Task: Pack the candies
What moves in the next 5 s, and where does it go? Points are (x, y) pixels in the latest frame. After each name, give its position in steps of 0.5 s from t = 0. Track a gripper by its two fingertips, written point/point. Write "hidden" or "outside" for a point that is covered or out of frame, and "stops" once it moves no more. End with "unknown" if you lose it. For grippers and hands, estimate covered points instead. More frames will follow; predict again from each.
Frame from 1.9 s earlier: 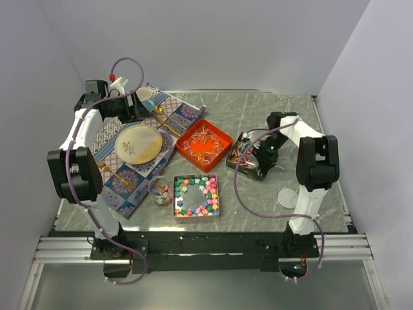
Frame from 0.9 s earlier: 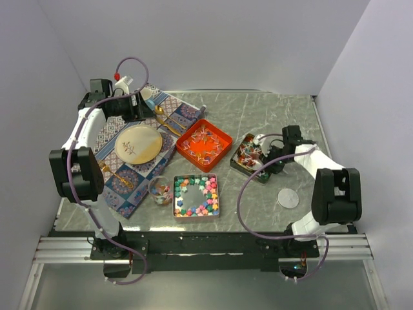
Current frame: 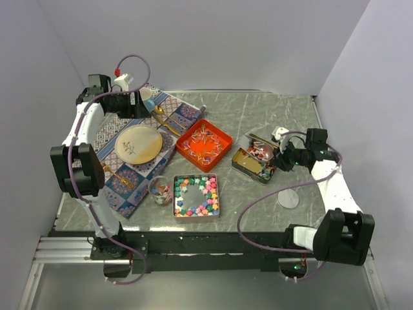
metal scoop: (262, 150) (224, 156) (195, 165) (180, 172) (176, 177) (171, 181) (169, 180) (166, 181) (192, 176) (200, 180) (209, 195)
pink tin of star candies: (196, 196) (196, 196) (196, 196) (196, 196) (196, 196) (196, 196) (196, 196) (196, 196) (196, 196) (196, 196) (207, 197)
robot's left gripper: (138, 116)/(151, 116) (122, 126)/(137, 121) (115, 143)/(131, 135) (109, 147)/(125, 138) (109, 150)/(125, 141) (111, 149)/(126, 140) (113, 149)/(128, 140) (116, 150)/(129, 141) (117, 148)/(130, 138) (119, 150)/(131, 141) (120, 153)/(132, 144)
robot's right gripper: (270, 162)/(272, 159) (237, 153)/(238, 149) (209, 172)/(209, 168) (200, 170)/(199, 166) (196, 169)/(194, 166) (197, 169)/(195, 166) (198, 166)/(197, 162) (197, 165)/(195, 161) (212, 158)/(210, 154) (237, 162)/(235, 159) (239, 168)/(236, 166)

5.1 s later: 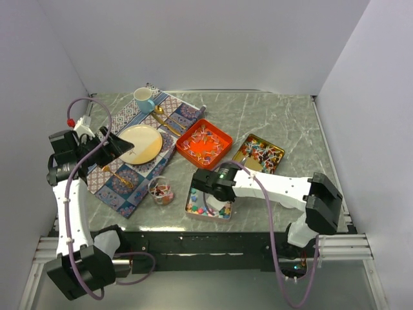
metal scoop: (213, 200) (210, 202) (215, 207) (204, 208) (200, 200) (196, 192) (189, 186) (181, 180) (173, 179) (171, 179) (179, 175)
pink tin of star candies: (211, 197) (211, 197) (213, 200) (204, 208) (203, 204) (201, 199) stops
robot's left gripper: (120, 153)/(132, 144) (120, 154)/(133, 146) (119, 152)/(132, 142) (116, 150)/(129, 140) (113, 144)/(127, 136) (114, 144)/(127, 135) (114, 144)/(128, 135) (114, 147)/(128, 139) (115, 152)/(129, 145) (110, 151)/(125, 143) (111, 151)/(125, 143)
robot's right gripper: (241, 170)/(238, 168) (234, 173)/(231, 171) (235, 186)/(232, 184) (219, 197)/(216, 194) (218, 192)/(217, 188) (214, 188)/(214, 184) (206, 164)/(205, 160) (203, 168)/(201, 165) (200, 164)/(198, 160) (203, 162)/(201, 158) (201, 159)/(199, 156)

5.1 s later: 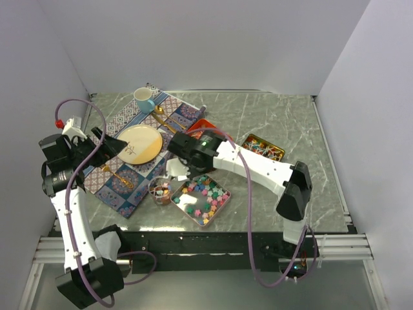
metal scoop: (182, 173) (228, 161) (238, 181) (240, 186) (243, 188) (245, 189) (245, 189) (245, 189) (246, 188) (248, 188) (250, 189)
gold tin of lollipops: (257, 159) (257, 159) (257, 159) (257, 159) (257, 159) (257, 159) (257, 159) (257, 159) (257, 159) (260, 158) (266, 155)
pink tin of star candies: (201, 198) (201, 198) (201, 198) (201, 198) (201, 198) (201, 198) (201, 198) (202, 197) (207, 189) (212, 179) (219, 164)
orange tray of lollipops: (204, 145) (204, 145) (204, 145) (204, 145) (204, 145) (204, 145) (204, 145) (205, 144) (207, 140) (211, 135) (217, 127)
robot's left gripper: (112, 151)/(125, 142) (118, 152)/(130, 143) (116, 153)/(127, 142) (117, 156)/(129, 145) (120, 154)/(132, 144) (122, 147)/(134, 152) (119, 153)/(134, 160) (115, 158)/(132, 162) (114, 158)/(131, 160) (120, 155)/(136, 158) (125, 153)/(140, 157)
robot's right gripper: (210, 165)/(209, 161) (245, 168)/(248, 165) (248, 190)/(251, 188) (249, 194)/(252, 192) (255, 195)/(261, 186) (261, 180)/(270, 167) (220, 180)/(220, 180) (204, 182)/(204, 182) (204, 177)/(204, 177) (225, 155)/(225, 155) (233, 151)/(235, 145)

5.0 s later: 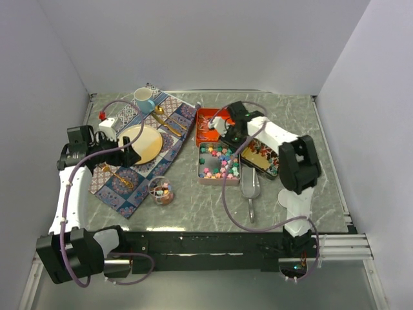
round silver lid: (288, 198) (288, 198) (288, 198) (288, 199) (287, 201) (271, 197) (220, 183) (168, 169) (160, 174) (158, 181) (160, 184)
robot's left gripper: (125, 153)/(140, 157) (131, 149)/(145, 152) (134, 152)/(148, 154) (132, 155)/(147, 157) (130, 158)/(145, 159) (130, 159)/(145, 161) (115, 153)/(130, 152) (101, 137)/(115, 131) (98, 139)/(113, 132) (99, 141)/(114, 133) (99, 142)/(114, 135)
robot's right gripper: (233, 151)/(235, 145) (281, 161)/(291, 142) (291, 208)/(289, 187) (291, 206)/(288, 186) (290, 212)/(286, 192) (290, 210)/(286, 190) (261, 165)/(255, 141) (175, 173)/(163, 153) (165, 193)/(153, 176) stops

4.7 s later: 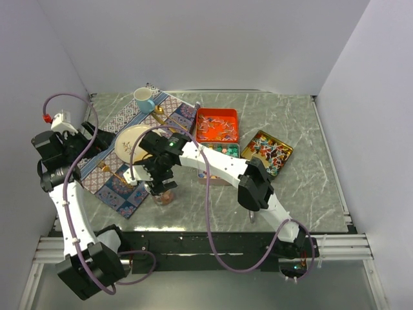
clear candy jar: (162, 191) (166, 193) (168, 194) stops
round silver lid: (157, 183) (162, 185) (165, 183) (166, 184) (166, 186) (166, 188) stops
robot's left gripper: (99, 141)/(114, 134) (100, 144)/(115, 136) (101, 144)/(115, 137) (102, 145)/(116, 138) (102, 147)/(117, 139) (103, 148)/(117, 140) (102, 148)/(117, 140) (104, 146)/(118, 139) (104, 142)/(118, 136) (118, 157)/(133, 166) (142, 178)/(143, 198)
robot's right gripper: (163, 192)/(152, 174) (169, 193)/(158, 175) (173, 193)/(162, 175) (175, 193)/(164, 174) (173, 198)/(162, 180) (173, 199)/(162, 182) (173, 197)/(163, 180) (176, 198)/(167, 179) (187, 201)/(180, 183) (209, 184)/(206, 164) (194, 150)/(196, 128)

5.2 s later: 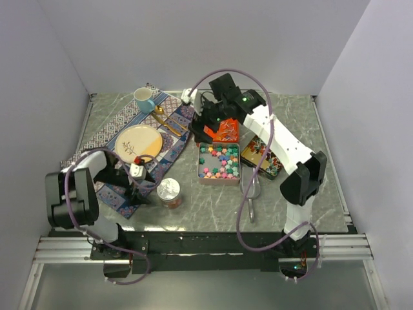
clear candy jar: (170, 194) (175, 194) (186, 192) (202, 198) (212, 196) (218, 194) (223, 193) (227, 191) (228, 191) (228, 192) (225, 197)
round silver lid: (168, 189) (173, 189) (184, 187) (202, 194) (211, 192) (218, 190) (222, 188) (227, 186) (228, 186) (228, 188) (225, 192)
robot's left gripper: (154, 182)/(151, 202) (175, 182)/(170, 203) (186, 181)/(180, 201) (205, 190)/(199, 210) (212, 189)/(216, 209) (213, 187)/(223, 204) (214, 188)/(225, 205) (218, 189)/(230, 206) (222, 188)/(234, 204) (225, 187)/(237, 203) (222, 194)/(232, 212)
robot's right gripper: (195, 141)/(200, 121) (198, 135)/(206, 116) (208, 143)/(215, 122) (225, 149)/(232, 129) (240, 164)/(248, 142) (235, 165)/(240, 145) (239, 181)/(235, 160) (250, 187)/(244, 175) (241, 190)/(235, 181) (244, 194)/(236, 181) (255, 182)/(247, 163)

